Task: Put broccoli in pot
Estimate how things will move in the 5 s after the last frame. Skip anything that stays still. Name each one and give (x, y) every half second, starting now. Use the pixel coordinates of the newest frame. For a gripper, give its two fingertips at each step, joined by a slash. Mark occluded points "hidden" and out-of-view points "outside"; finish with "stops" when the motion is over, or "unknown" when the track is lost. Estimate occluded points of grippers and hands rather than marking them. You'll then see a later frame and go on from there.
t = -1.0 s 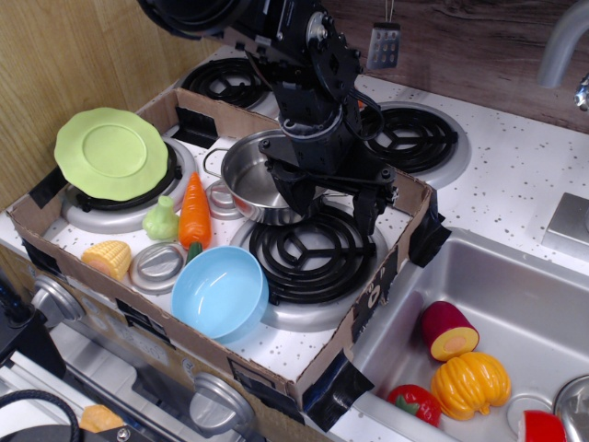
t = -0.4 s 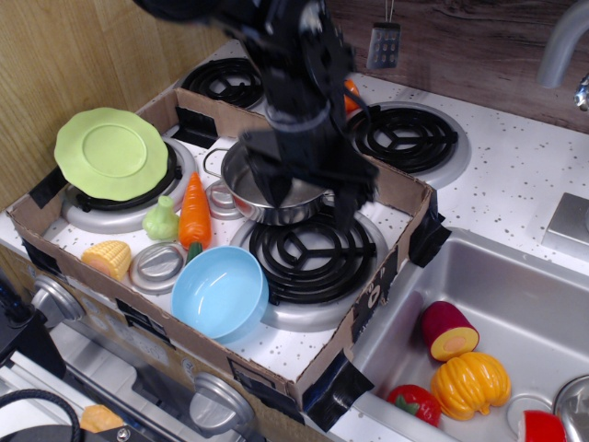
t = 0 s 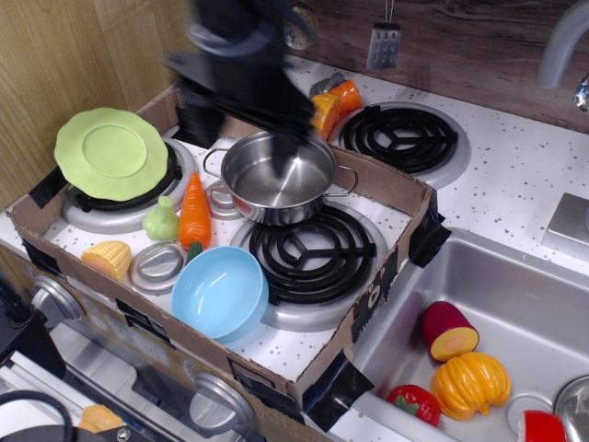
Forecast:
light green toy broccoli: (161, 220) (161, 220) (161, 220) (161, 220) (161, 220) (161, 220) (161, 220) (162, 222) (156, 215) (162, 160) (245, 135)
black robot gripper: (206, 147)/(280, 173) (162, 163)/(228, 188) (117, 178)/(175, 202) (101, 188)/(155, 210) (102, 195)/(155, 214) (110, 204)/(159, 221) (124, 214)/(172, 228) (137, 224)/(163, 234) (133, 220)/(151, 227) (140, 163)/(160, 170) (225, 138)/(246, 145)

